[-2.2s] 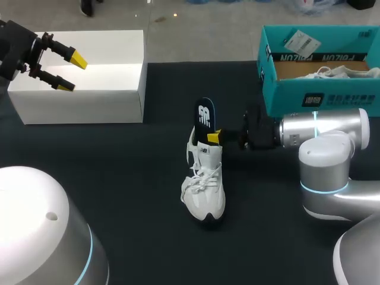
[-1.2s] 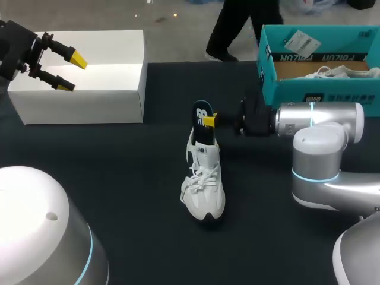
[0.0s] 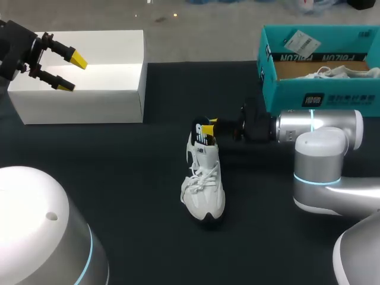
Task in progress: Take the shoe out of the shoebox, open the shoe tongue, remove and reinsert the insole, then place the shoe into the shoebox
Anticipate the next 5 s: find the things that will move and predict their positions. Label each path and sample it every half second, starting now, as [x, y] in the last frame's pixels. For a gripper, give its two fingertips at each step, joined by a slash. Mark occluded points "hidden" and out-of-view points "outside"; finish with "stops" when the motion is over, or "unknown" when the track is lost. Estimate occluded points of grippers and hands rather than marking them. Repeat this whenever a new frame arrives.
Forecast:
black insole: [204, 159] [204, 164] [204, 171] [204, 172] [205, 170] [206, 170] stops
robot's right gripper: [202, 130]/[204, 125] [202, 132]/[202, 131] [204, 145]/[204, 144] [202, 141]/[204, 137] [202, 134]/[205, 129] [201, 133]/[202, 133] [202, 139]/[202, 139] [199, 139]/[201, 135] [194, 139]/[201, 126] [200, 125]/[207, 117] [201, 116]/[201, 116]

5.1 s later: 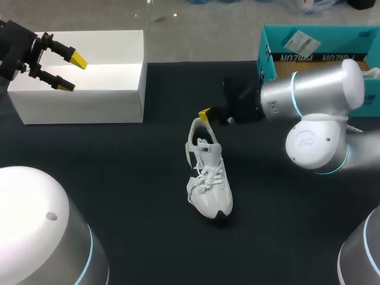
robot's right gripper: [201, 116]/[201, 116] [203, 125]/[203, 125] [205, 125]/[205, 125] [206, 133]/[206, 133] [207, 137]/[207, 137] [205, 141]/[205, 141] [203, 149]/[203, 149] [201, 140]/[201, 140] [208, 143]/[208, 143] [201, 147]/[201, 147] [208, 147]/[208, 147]

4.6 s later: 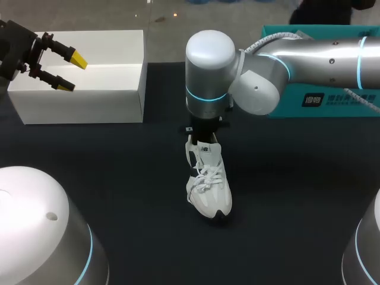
robot's right gripper: [201, 146]/[201, 146] [210, 149]/[210, 149] [209, 157]/[209, 157] [210, 147]/[210, 147] [199, 151]/[216, 149] [194, 153]/[223, 150] [194, 157]/[224, 155] [198, 165]/[230, 163] [205, 160]/[215, 160] [206, 158]/[206, 158] [211, 155]/[211, 155]

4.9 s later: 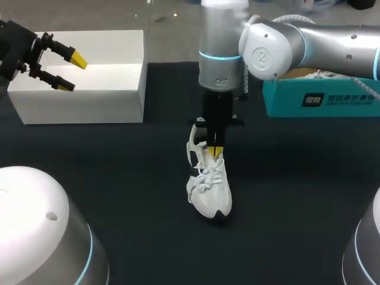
white sneaker: [208, 170] [208, 170] [208, 170] [208, 170] [208, 170] [208, 170] [208, 170] [208, 170] [208, 170] [208, 170] [215, 156]
robot's right gripper: [213, 156]/[213, 156] [206, 153]/[206, 153] [201, 141]/[201, 141] [201, 137]/[201, 137] [195, 125]/[195, 125] [194, 128]/[194, 128] [205, 131]/[205, 131] [209, 119]/[205, 105] [200, 127]/[197, 114] [202, 135]/[199, 124] [204, 130]/[203, 127]

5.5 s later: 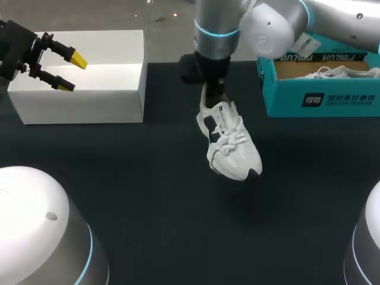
white sneaker: [227, 133] [230, 101] [232, 101] [260, 77] [289, 53] [301, 45] [323, 36] [344, 27] [355, 22] [342, 19] [333, 18]
robot's right gripper: [209, 98]/[208, 95] [215, 63]/[214, 60] [216, 63]/[215, 60] [256, 30]/[255, 26] [284, 16]/[283, 13] [285, 17]/[284, 14] [313, 6]/[312, 3] outside [363, 2]/outside outside [374, 3]/[377, 1]

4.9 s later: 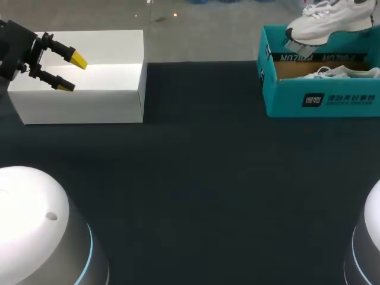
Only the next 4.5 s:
white sneaker: [332, 19] [333, 16] [333, 12] [332, 20] [329, 40] [329, 46] [329, 46] [329, 49] [328, 56] [327, 62]
robot's right gripper: [372, 3]/[375, 1] outside outside outside [374, 31]/[378, 29] [373, 36]/[377, 35] [373, 36]/[377, 35] [374, 40]/[378, 39] [371, 50]/[375, 49] [369, 60]/[373, 59]

